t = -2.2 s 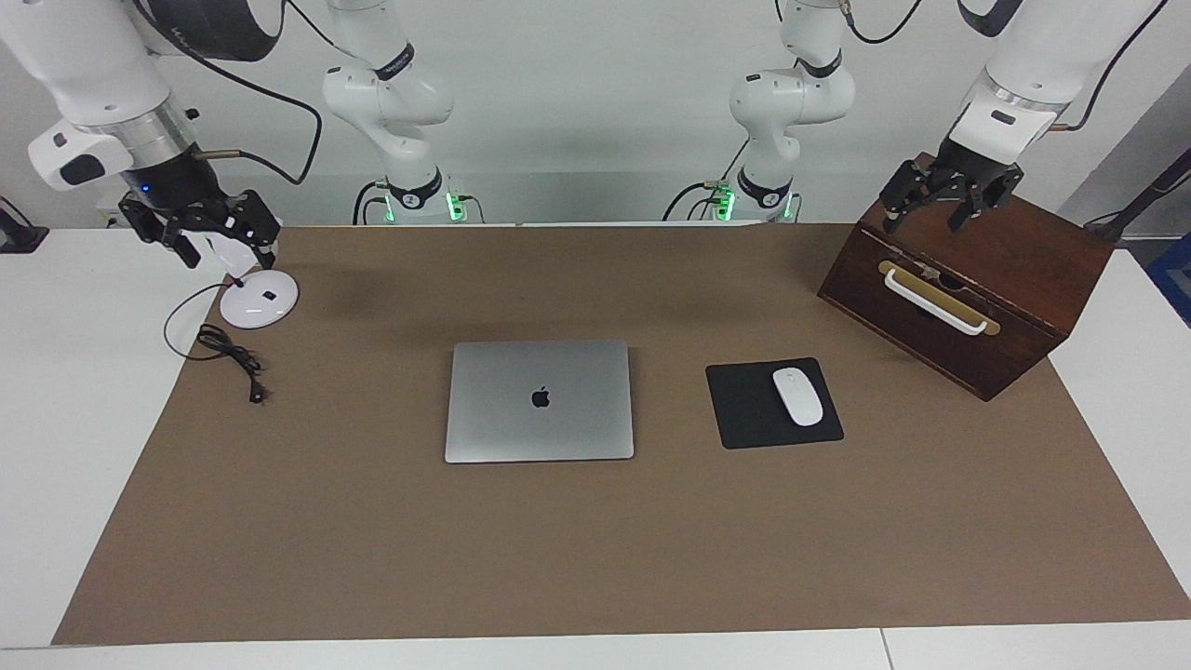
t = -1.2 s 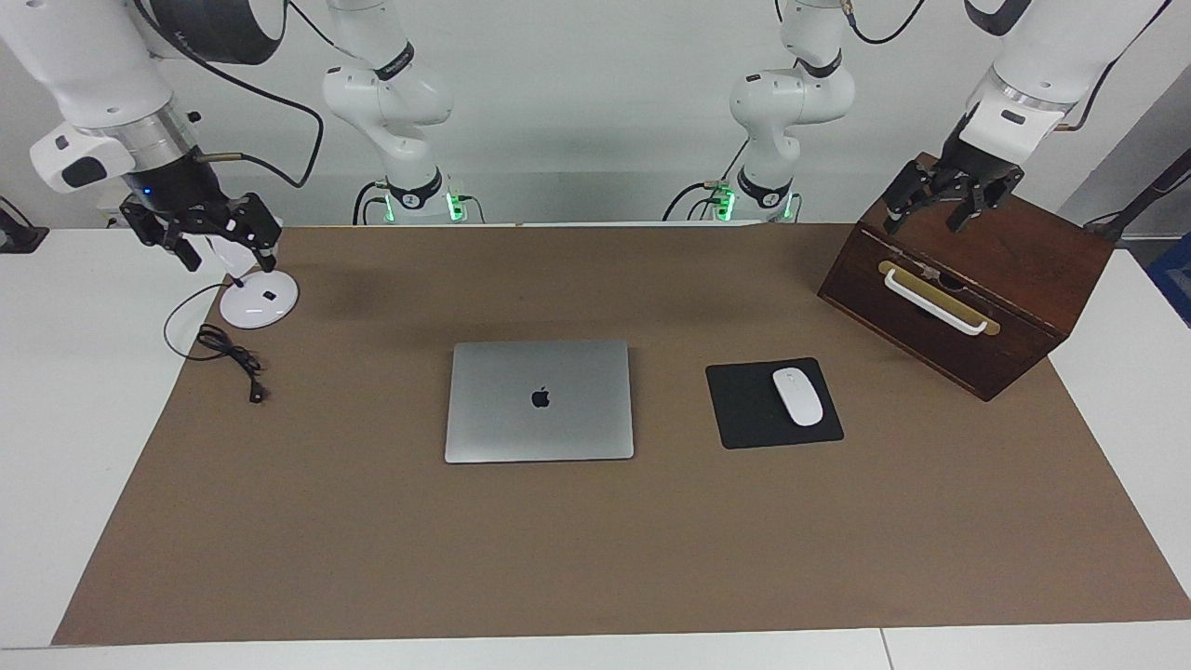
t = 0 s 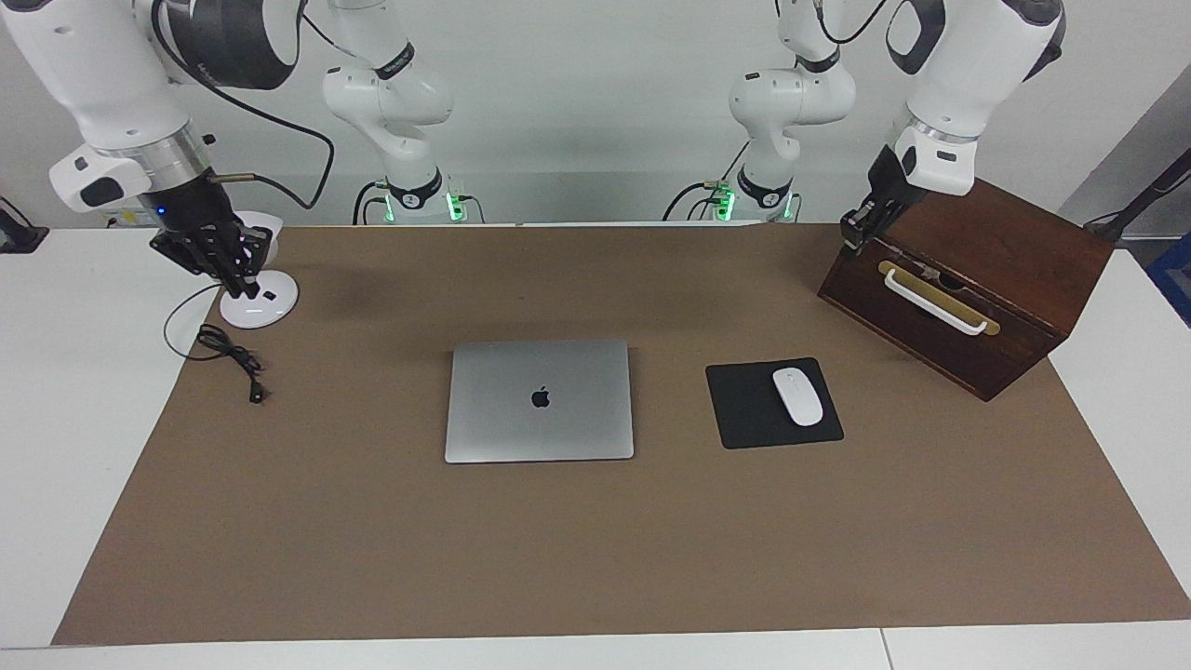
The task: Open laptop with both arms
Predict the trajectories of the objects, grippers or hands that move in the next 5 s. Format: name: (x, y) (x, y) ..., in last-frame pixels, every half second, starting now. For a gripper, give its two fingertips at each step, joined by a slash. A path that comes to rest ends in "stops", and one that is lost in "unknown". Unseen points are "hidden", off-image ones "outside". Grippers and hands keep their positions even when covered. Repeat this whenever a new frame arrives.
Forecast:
robot's left gripper: (850, 256)/(850, 256) (795, 275)/(796, 274) (758, 281)/(758, 281) (724, 300)/(724, 300) (706, 323)/(706, 323) (702, 327)/(702, 326) (674, 330)/(674, 329) (650, 325)/(650, 325) (636, 337)/(636, 336) (621, 347)/(621, 347) (617, 353)/(617, 353)
robot's right gripper: (236, 292)/(254, 293) (294, 319)/(295, 319) (326, 316)/(345, 314) (361, 308)/(395, 302) (423, 302)/(448, 299) (463, 302)/(483, 301) (496, 303)/(509, 307) (499, 309)/(513, 314) (498, 316)/(513, 323) (500, 322)/(516, 331) (502, 324)/(517, 333)

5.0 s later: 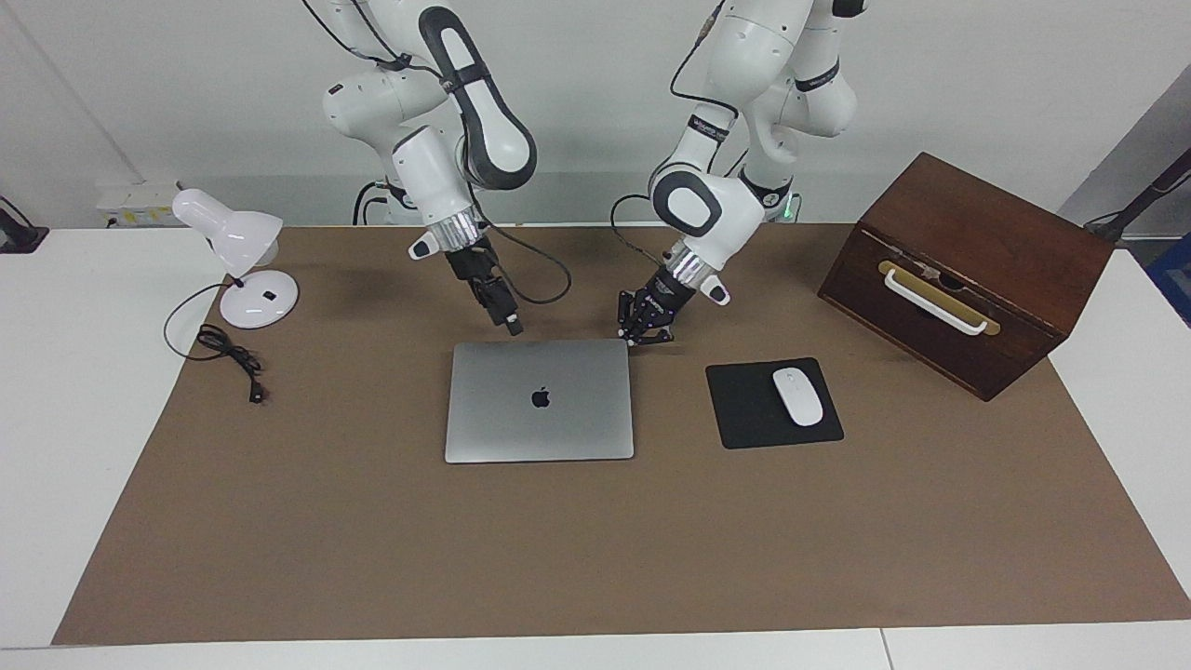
robot's right gripper: (502, 324)/(517, 333) (502, 325)/(518, 334) (502, 328)/(519, 337) (503, 332)/(520, 342) (497, 341)/(514, 350) (500, 346)/(518, 355) (501, 354)/(518, 362) (493, 364)/(508, 367) (491, 368)/(504, 368) (474, 378)/(485, 377) (469, 390)/(478, 388)

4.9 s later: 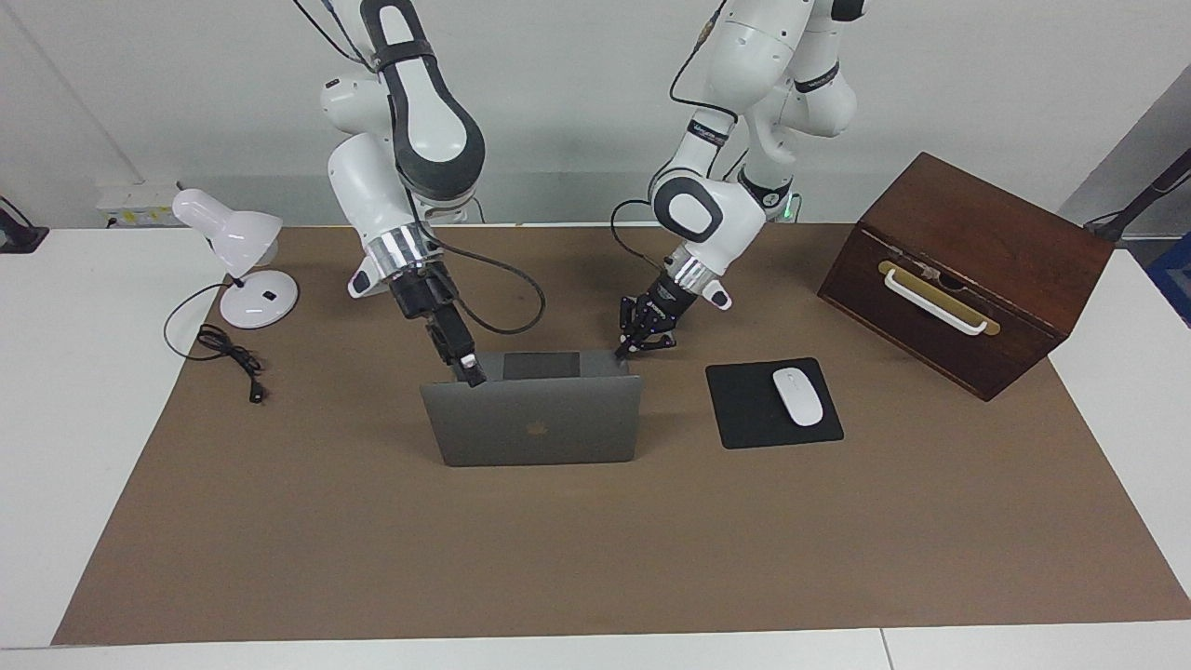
robot's left gripper: (619, 359)/(619, 359) (619, 359)/(619, 359) (619, 359)/(619, 359) (619, 359)/(619, 359) (619, 359)/(619, 359) (622, 360)/(621, 360) (629, 362)/(629, 362) (658, 358)/(657, 358) (718, 374)/(717, 374) (797, 392)/(796, 392) (864, 399)/(858, 398)
robot's right gripper: (470, 386)/(479, 384) (468, 401)/(477, 401) (462, 411)/(470, 410) (481, 401)/(493, 397) (492, 371)/(505, 362) (496, 320)/(508, 296) (481, 291)/(507, 251) (397, 266)/(449, 225) (318, 236)/(383, 218) (269, 248)/(335, 245) (249, 268)/(314, 269)

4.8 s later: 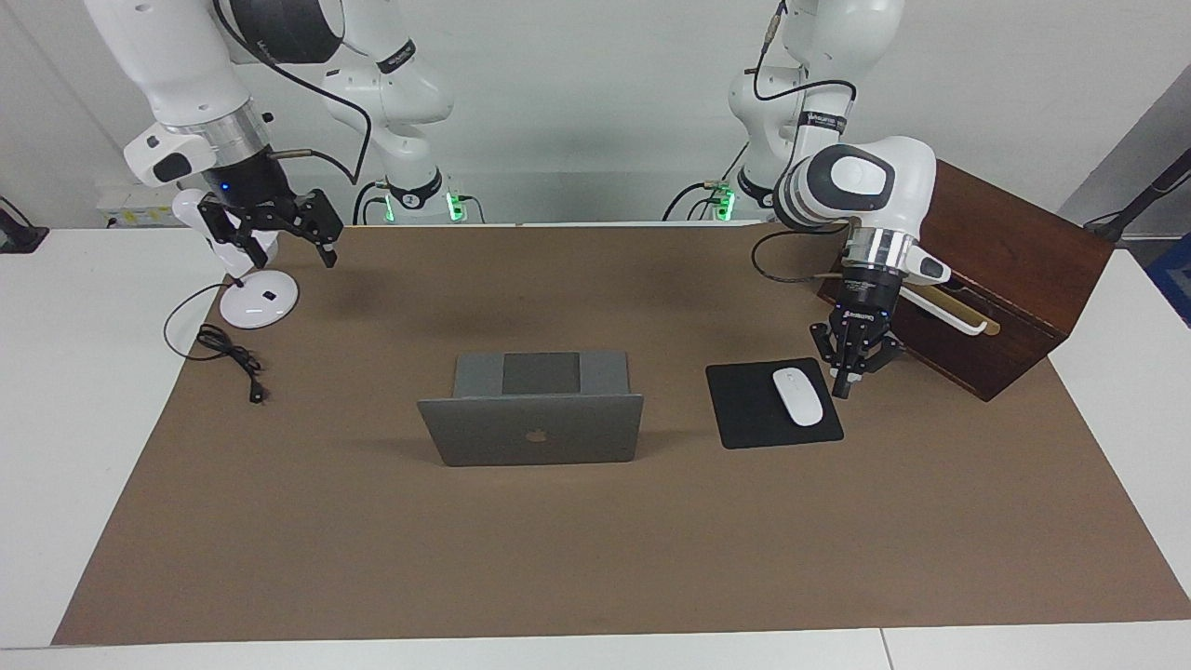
robot's left gripper: (845, 397)/(843, 397) (908, 400)/(876, 394) (954, 399)/(904, 391) (966, 399)/(931, 386) (956, 359)/(953, 342) (921, 298)/(944, 279) (873, 265)/(912, 249) (898, 261)/(942, 252) (880, 258)/(928, 251) (889, 265)/(943, 258) (893, 275)/(948, 268)
robot's right gripper: (264, 264)/(329, 263) (237, 250)/(305, 251) (217, 242)/(286, 244) (210, 241)/(279, 244) (209, 241)/(277, 244) (204, 239)/(272, 242) (203, 236)/(271, 240) stops

